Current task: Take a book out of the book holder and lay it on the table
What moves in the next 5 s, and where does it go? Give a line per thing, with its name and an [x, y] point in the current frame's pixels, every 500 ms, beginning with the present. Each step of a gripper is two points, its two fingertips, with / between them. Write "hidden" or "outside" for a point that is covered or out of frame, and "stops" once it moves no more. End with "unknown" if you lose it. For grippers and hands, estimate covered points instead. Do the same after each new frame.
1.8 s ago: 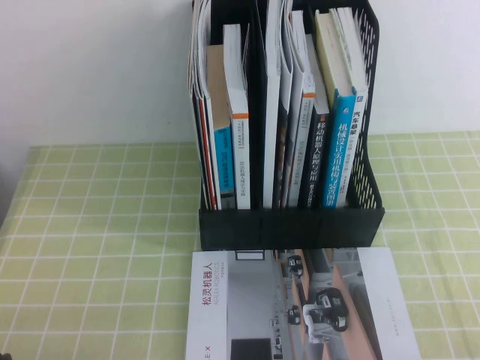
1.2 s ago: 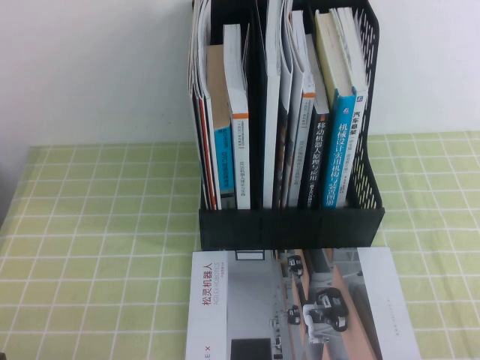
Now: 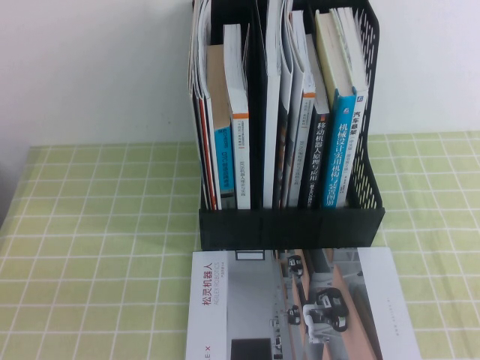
white book with teal back cover: [349, 111] [349, 111] [349, 111] [349, 111] [349, 111] [349, 111] [349, 111] [349, 111] [351, 110] [362, 85] [351, 21]
blue hardcover book: [335, 110] [335, 110] [335, 110] [335, 110] [335, 110] [335, 110] [334, 109] [325, 108] [318, 107] [321, 107] [329, 107]
robot's left gripper: outside outside outside [28, 159]/[28, 158] [209, 103]/[209, 103] [362, 35]/[362, 35] [356, 72]/[356, 72] [327, 69]/[327, 69] [323, 68]/[323, 68] [322, 64]/[323, 64] outside
robot's right gripper: outside outside outside outside outside outside [420, 128]/[438, 121] [335, 121]/[359, 109] [324, 113]/[345, 105] [341, 69]/[350, 65] outside

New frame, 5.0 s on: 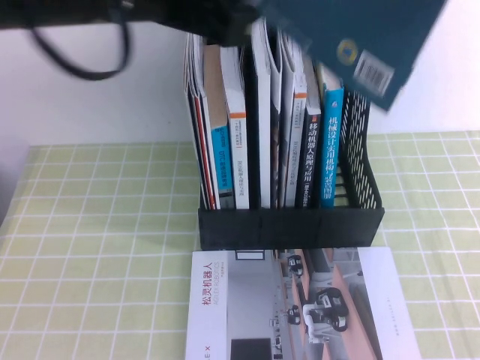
white book with teal back cover: [351, 21] [333, 158] [315, 295] [294, 292] [298, 293] [301, 294] [302, 298] [303, 312] stops
robot's left gripper: outside outside [59, 165]/[59, 165] [56, 202]/[56, 202] [51, 197]/[51, 197] [58, 222]/[59, 222] [61, 226]/[61, 226] [72, 200]/[72, 200] [100, 234]/[100, 234] [114, 298]/[114, 298] [110, 291]/[110, 291]
robot's right gripper: outside [352, 173]/[352, 158] [277, 260]/[278, 245] [234, 297]/[232, 284] [251, 265]/[247, 252] outside [266, 333]/[268, 320] outside [313, 210]/[314, 208] [471, 327]/[471, 327] outside

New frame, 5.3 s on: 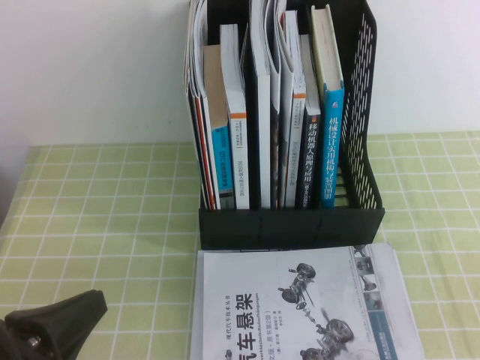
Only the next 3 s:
robot's left gripper: [110, 293]/[110, 293] [55, 340]/[55, 340] outside outside stops

